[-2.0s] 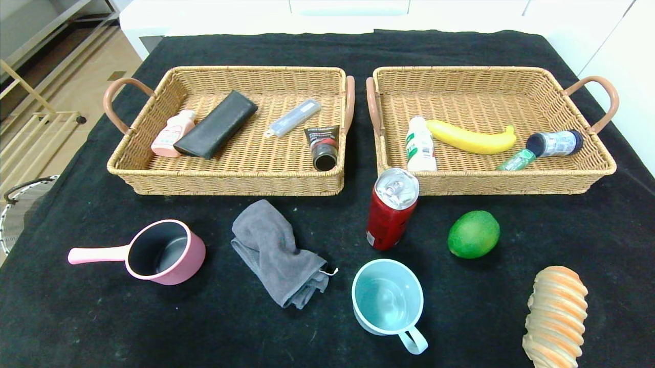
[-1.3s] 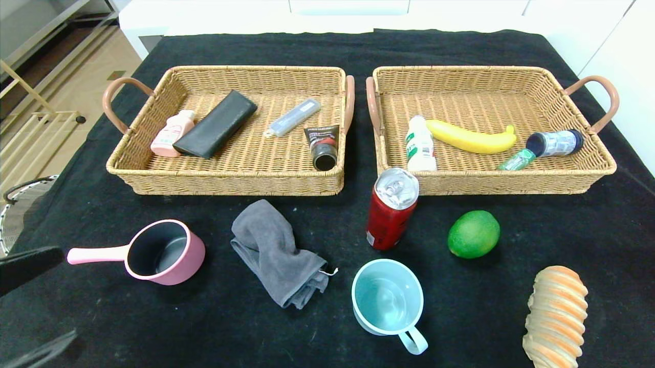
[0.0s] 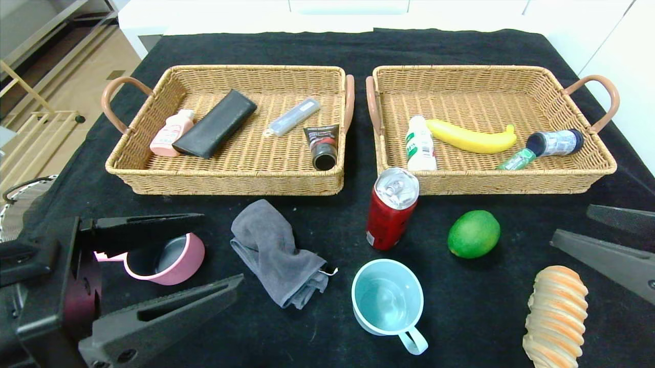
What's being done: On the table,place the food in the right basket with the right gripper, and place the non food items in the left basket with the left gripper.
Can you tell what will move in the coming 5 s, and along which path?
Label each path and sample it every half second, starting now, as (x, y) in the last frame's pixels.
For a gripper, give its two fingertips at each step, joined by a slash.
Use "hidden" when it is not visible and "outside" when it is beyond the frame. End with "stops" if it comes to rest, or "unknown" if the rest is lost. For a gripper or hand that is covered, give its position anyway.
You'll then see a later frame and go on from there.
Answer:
right gripper: (552, 237)/(587, 210) (551, 226)/(598, 207) (552, 234)/(599, 222) (555, 251)/(596, 244) (553, 266)/(591, 263) (540, 277)/(583, 273) (527, 287)/(575, 282) (522, 296)/(565, 292) (535, 305)/(553, 302) (535, 305)/(553, 302) (542, 296)/(559, 294)

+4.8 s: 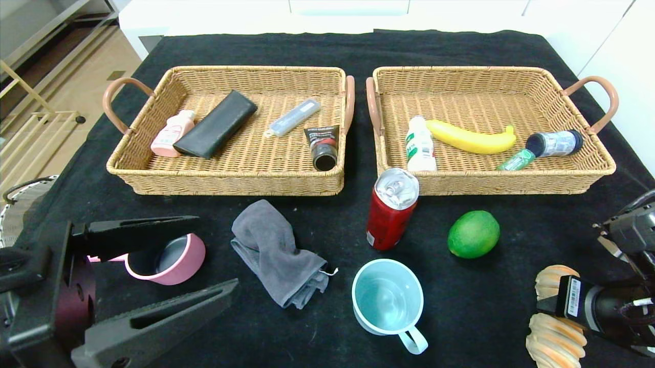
spiral bread roll: (557, 321) (572, 301) (577, 259) (564, 182) (531, 110) (513, 94) (506, 103) (495, 113) (488, 121) stops
right gripper: (535, 305)/(553, 302) (553, 284)/(569, 282) (559, 243)/(575, 242) (547, 169)/(563, 170) (519, 101)/(534, 104) (503, 87)/(517, 90) (494, 98)/(509, 100) (482, 96)/(514, 103) (475, 104)/(518, 114) (477, 128)/(520, 135) (481, 169)/(524, 172)

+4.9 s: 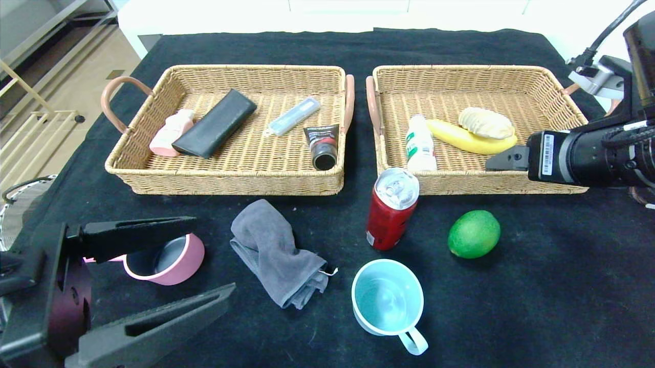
green lime: (474, 234) (474, 234) (474, 234) (474, 234) (472, 234) (470, 235) (470, 235) (471, 239) (489, 235) (503, 192) (510, 149)
right gripper: (485, 164)/(527, 168) (457, 204)/(501, 203) (446, 218)/(491, 216) (438, 227)/(483, 224) (433, 228)/(479, 224) (434, 229)/(475, 225) (435, 229)/(474, 225) (437, 232)/(476, 228) (450, 228)/(491, 225) (464, 179)/(504, 181) (474, 133)/(512, 139)

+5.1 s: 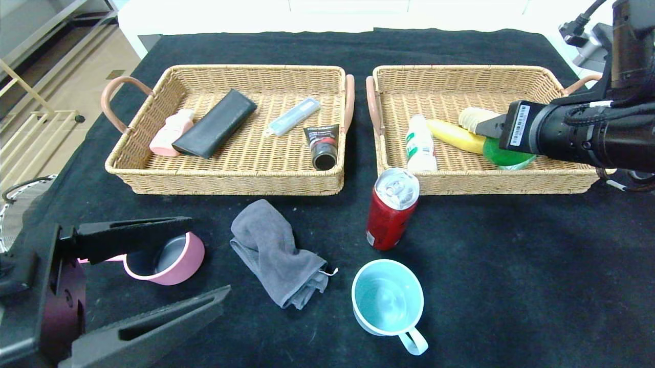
green lime: (511, 143) (539, 120) (544, 112) (543, 115) (540, 119) (533, 142) stops
right gripper: (475, 127)/(513, 134) (509, 104)/(542, 113) (518, 97)/(548, 106) (520, 99)/(548, 108) (517, 104)/(544, 113) (512, 104)/(548, 116) (510, 101)/(548, 111) (486, 112)/(531, 114) (469, 182)/(516, 165) (451, 247)/(500, 213) (417, 245)/(466, 208)

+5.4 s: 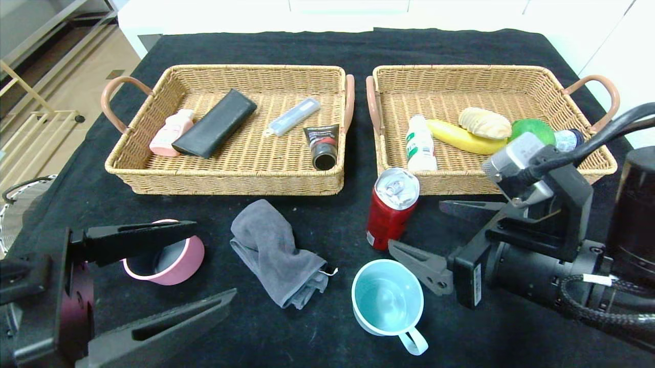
red drink can: (391, 210) (391, 210) (391, 210) (391, 209) (396, 206) (397, 206) (403, 199) (418, 161) (434, 118) (442, 82) (426, 87)
right gripper: (389, 243)/(439, 204) (377, 232)/(429, 197) (366, 222)/(418, 190) (356, 211)/(408, 183) (368, 202)/(407, 182) (369, 202)/(408, 182) (374, 194)/(415, 176) (390, 154)/(431, 139) (407, 109)/(449, 98) (416, 71)/(457, 63) (401, 77)/(440, 69)

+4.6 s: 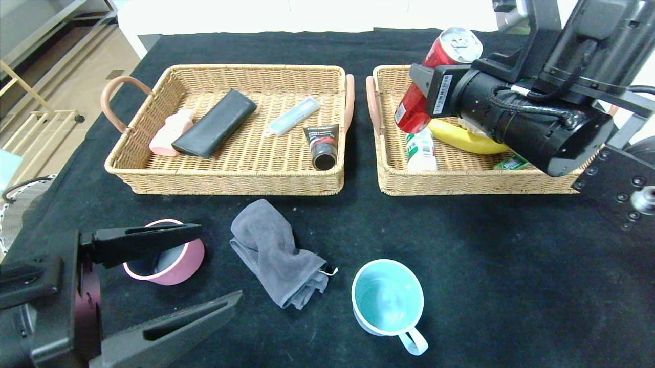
red drink can: (437, 80) (423, 89) (414, 95) (417, 118) (422, 145) stops
white bottle with green label: (420, 146) (420, 146) (421, 146) (423, 146) hidden hidden (461, 145) stops
left gripper: (243, 292)/(202, 226) (243, 292)/(202, 226) (243, 292)/(202, 226) (243, 292)/(203, 227) (243, 292)/(203, 227) (243, 291)/(202, 226) (242, 290)/(201, 225) (239, 289)/(197, 225) (236, 288)/(193, 225) (234, 285)/(189, 223) (231, 282)/(186, 221)
right gripper: (410, 68)/(451, 60) (399, 79)/(437, 71) (392, 86)/(428, 79) (390, 87)/(432, 80) (388, 96)/(439, 87) (388, 120)/(443, 107) (389, 144)/(446, 127) (396, 193)/(447, 161) (409, 244)/(449, 194) (434, 250)/(470, 196) (460, 257)/(492, 198)

